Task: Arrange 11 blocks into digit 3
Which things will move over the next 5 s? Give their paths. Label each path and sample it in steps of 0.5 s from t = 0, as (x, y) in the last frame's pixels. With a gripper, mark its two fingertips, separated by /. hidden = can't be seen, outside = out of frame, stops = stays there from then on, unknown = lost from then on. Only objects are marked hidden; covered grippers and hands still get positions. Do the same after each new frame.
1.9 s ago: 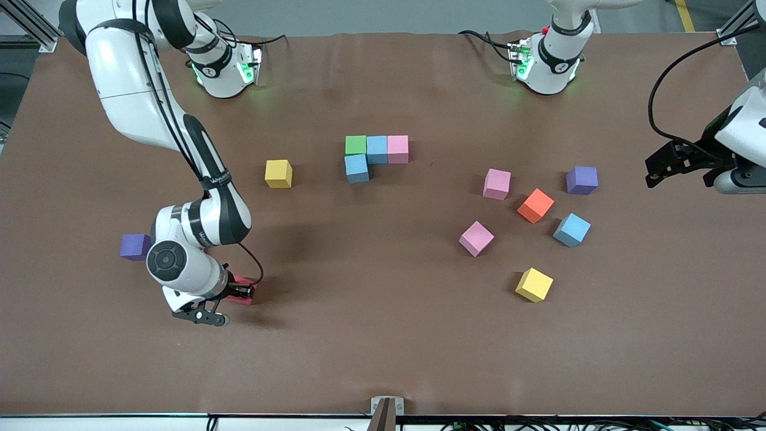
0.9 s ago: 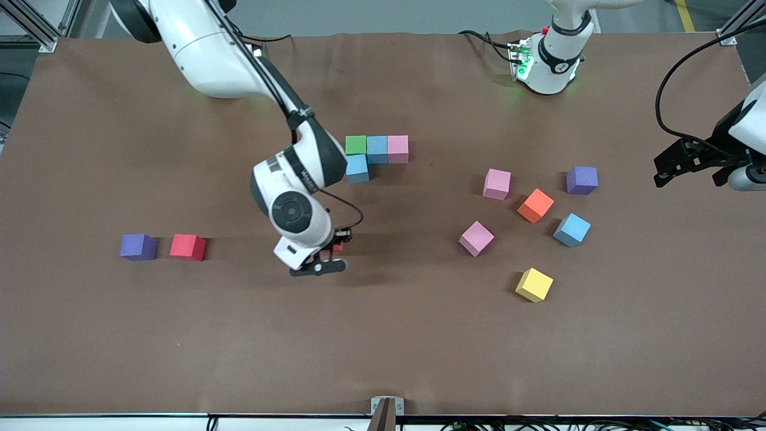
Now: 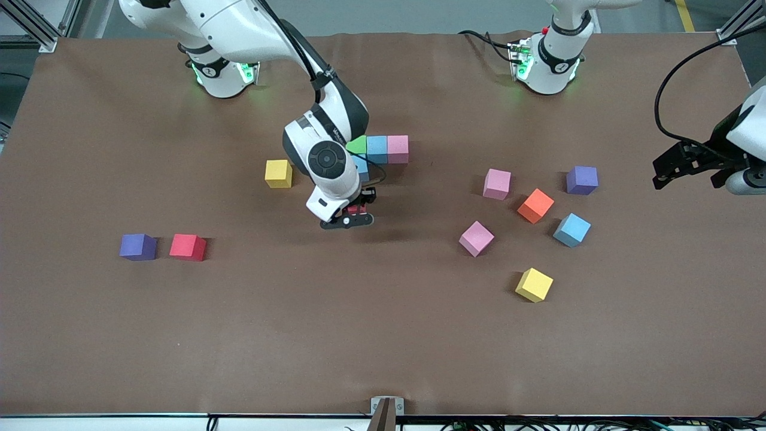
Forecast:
robot's left gripper: (657, 186)/(711, 184) (657, 186)/(711, 184) (645, 195)/(698, 195) (638, 202)/(690, 202) (638, 202)/(690, 202) (640, 201)/(692, 202) (646, 202)/(699, 201) stops

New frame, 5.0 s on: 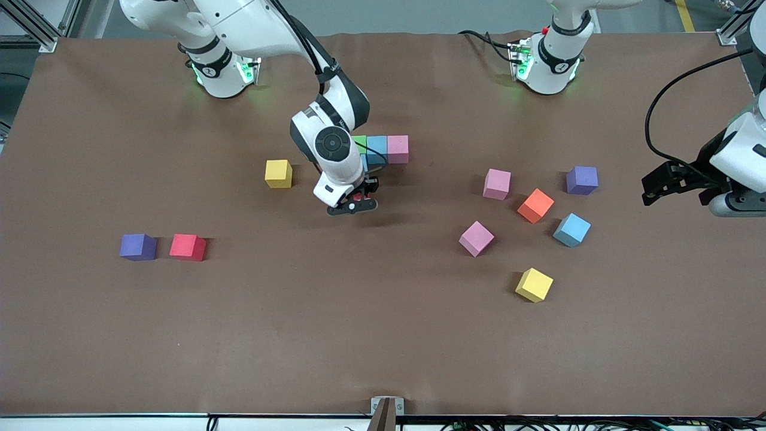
robot's left gripper: (647, 202)/(699, 201) (645, 202)/(698, 201) (645, 203)/(697, 203) (644, 203)/(696, 203) (640, 203)/(693, 203) (650, 203)/(703, 202) (653, 199)/(707, 198) (596, 209)/(644, 211) (538, 237)/(577, 235) (474, 247)/(506, 236) (472, 251)/(497, 234)
robot's right gripper: (349, 197)/(365, 194) (349, 197)/(365, 194) (349, 197)/(365, 194) (349, 197)/(365, 194) (338, 196)/(368, 191) (337, 197)/(368, 192) (264, 219)/(299, 222) (237, 208)/(270, 207) (257, 181)/(288, 177) stops

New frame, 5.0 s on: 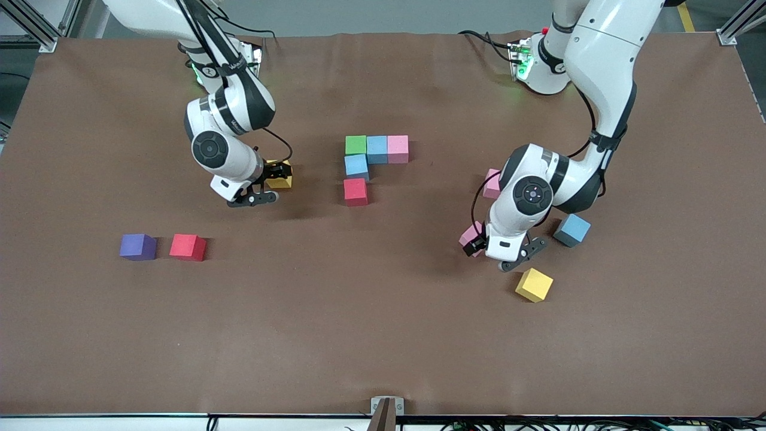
pink block: (476, 238) (475, 237) (448, 226) (416, 209) (396, 197) (386, 190) (383, 188) (379, 189) stops
yellow block: (279, 174) (280, 175) (280, 175) (280, 175) (279, 175) (277, 183) (266, 214) (263, 238) (267, 258) (284, 263) (301, 261)
robot's left gripper: (471, 251)/(497, 234) (472, 250)/(491, 234) (449, 238)/(459, 224) (419, 219)/(422, 202) (399, 204)/(397, 188) (392, 198)/(390, 181) (388, 197)/(388, 181) (383, 198)/(383, 182) stops
robot's right gripper: (255, 180)/(284, 175) (258, 179)/(288, 174) (258, 176)/(287, 171) (261, 179)/(289, 174) (266, 179)/(286, 176) (268, 187)/(286, 184) (255, 219)/(275, 218) (252, 244)/(271, 242) (254, 266)/(273, 264) (276, 270)/(296, 269) (289, 265)/(308, 264)

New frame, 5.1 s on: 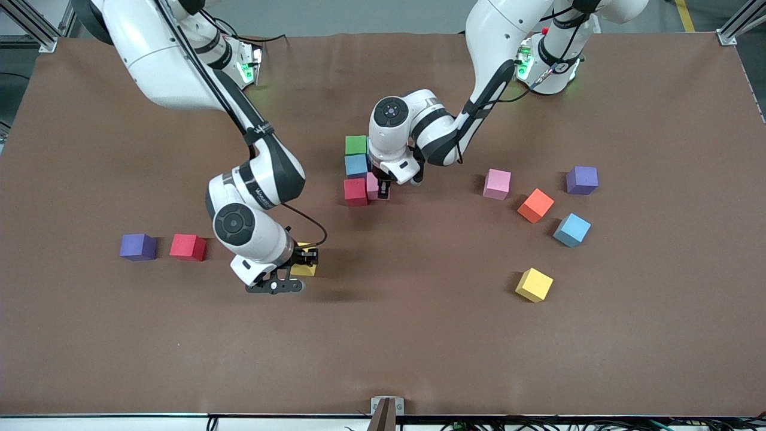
yellow block: (303, 260) (319, 251) (333, 243) (343, 234) (348, 225) (354, 220) (358, 218) stops
robot's left gripper: (382, 194)/(383, 179) (382, 197)/(384, 171) (383, 195)/(386, 167) (430, 240)/(437, 207) (497, 278)/(512, 245) (521, 286)/(542, 255) (549, 295)/(571, 266) (549, 309)/(565, 280) (540, 306)/(554, 277) (537, 303)/(551, 276) (537, 296)/(544, 279)
robot's right gripper: (292, 264)/(311, 263) (308, 255)/(326, 255) (323, 246)/(341, 246) (335, 235)/(353, 234) (337, 227)/(355, 226) (344, 222)/(361, 221) stops

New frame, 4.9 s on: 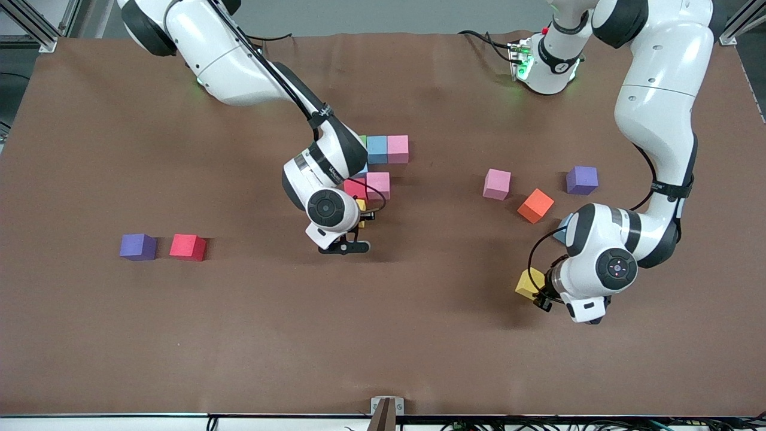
yellow block: (533, 284) (521, 268) (508, 251) (492, 237) (476, 229) (460, 219) (434, 209) (419, 200) (411, 195) (405, 190) (402, 188)
robot's left gripper: (537, 297)/(545, 280) (529, 282)/(536, 266) (515, 262)/(520, 245) (500, 247)/(503, 229) (484, 238)/(484, 219) (470, 229)/(470, 211) (441, 217)/(441, 200) (423, 206)/(423, 190) (416, 201)/(415, 185) (410, 196)/(409, 180) (407, 195)/(407, 179)
robot's right gripper: (344, 217)/(362, 216) (345, 216)/(362, 216) (345, 215)/(363, 214) (346, 214)/(364, 213) (341, 214)/(370, 211) (340, 216)/(370, 213) (321, 239)/(354, 239) (231, 269)/(263, 279) (178, 270)/(210, 280) (158, 256)/(191, 257) (166, 252)/(198, 249)

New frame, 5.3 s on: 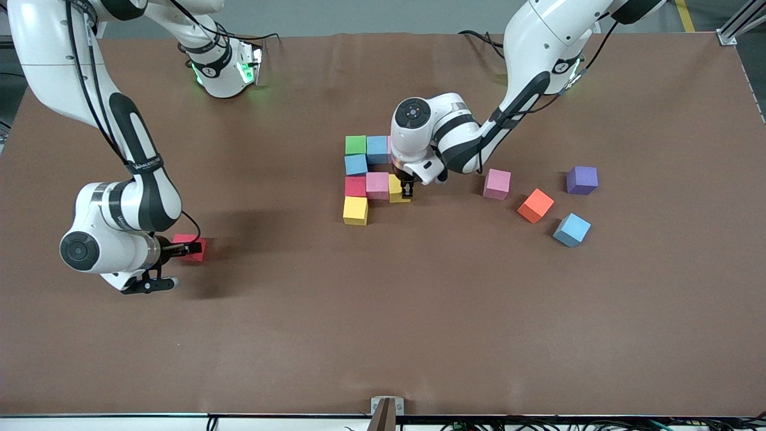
red block: (188, 248) (189, 248) (190, 248) (208, 257) (253, 268) (323, 256) (350, 250) (362, 242) stops
robot's left gripper: (405, 195)/(405, 179) (403, 195)/(403, 180) (401, 201)/(401, 174) (399, 196)/(402, 167) (435, 213)/(449, 182) (517, 237)/(541, 209) (545, 239)/(568, 213) (546, 231)/(565, 210) (539, 220)/(558, 199) (538, 217)/(552, 202) (528, 235)/(539, 221)
robot's right gripper: (165, 253)/(197, 249) (171, 252)/(202, 248) (177, 252)/(198, 249) (183, 265)/(203, 262) (246, 270)/(267, 267) (310, 258)/(330, 254) (339, 251)/(359, 249) (351, 242)/(370, 238) stops

